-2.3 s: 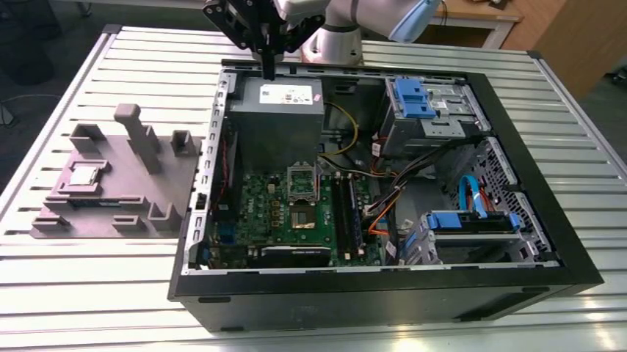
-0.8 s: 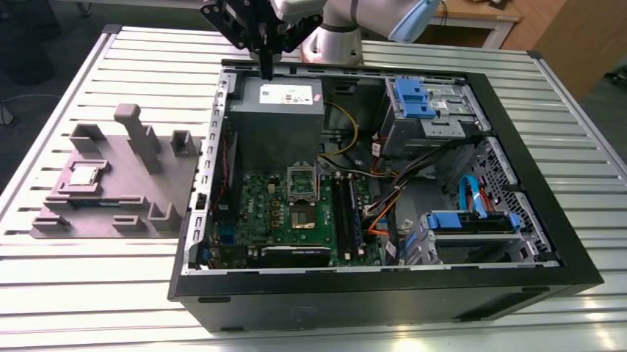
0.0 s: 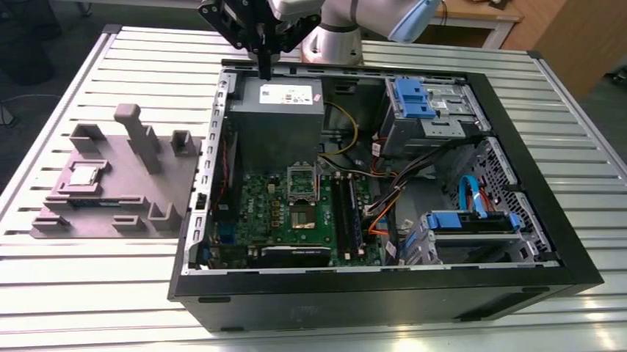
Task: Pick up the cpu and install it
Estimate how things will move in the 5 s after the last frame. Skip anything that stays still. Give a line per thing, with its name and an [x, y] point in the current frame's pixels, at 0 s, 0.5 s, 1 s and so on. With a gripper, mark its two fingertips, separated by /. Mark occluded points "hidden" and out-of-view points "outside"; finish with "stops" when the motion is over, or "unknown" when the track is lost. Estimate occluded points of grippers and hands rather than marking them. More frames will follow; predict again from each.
gripper: [268, 78]/[268, 78] [267, 78]/[267, 78] [266, 78]/[266, 78] [265, 78]/[265, 78] [264, 78]/[264, 78] [263, 78]/[263, 78] [262, 77]/[261, 77] [260, 77]/[260, 77] [258, 77]/[258, 77] [255, 77]/[255, 77] [253, 77]/[253, 77]

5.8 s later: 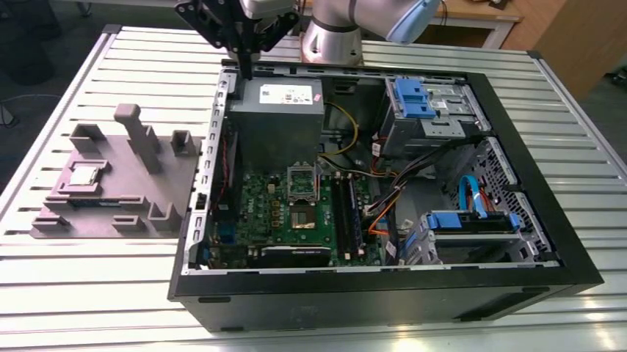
gripper: [250, 77]/[249, 77] [248, 77]/[248, 77] [246, 77]/[246, 77] [245, 77]/[244, 77] [243, 77]/[243, 77] [241, 77]/[241, 77] [240, 77]/[240, 77] [238, 77]/[238, 77] stops

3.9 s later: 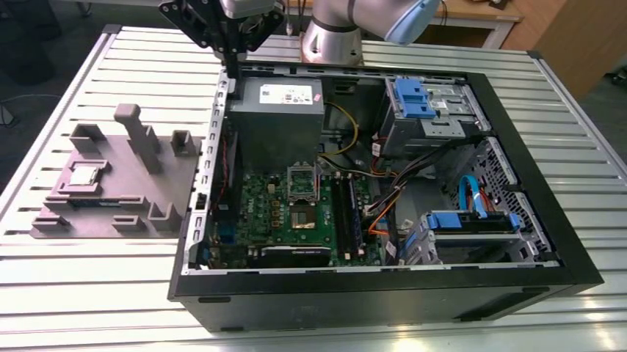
gripper: [237, 77]/[237, 77] [235, 77]/[235, 77] [234, 77]/[234, 77] [232, 77]/[232, 77] [231, 77]/[230, 77] [229, 77]/[229, 77] [227, 77]/[227, 77] [226, 77]/[226, 77] stops

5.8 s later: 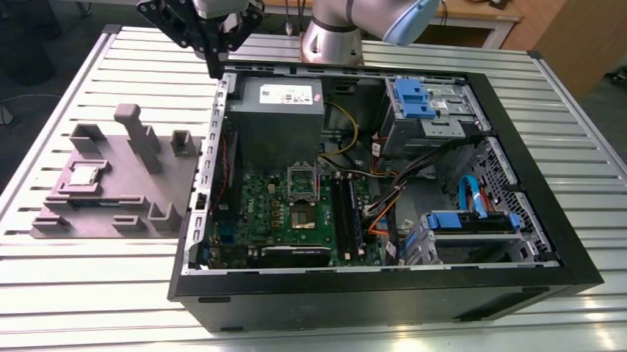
gripper: [220, 78]/[220, 78] [218, 78]/[218, 78] [217, 78]/[217, 78] [215, 78]/[215, 78] [214, 78]/[214, 78] [213, 78]/[212, 78] [211, 78]/[211, 78] [210, 78]/[209, 78] stops

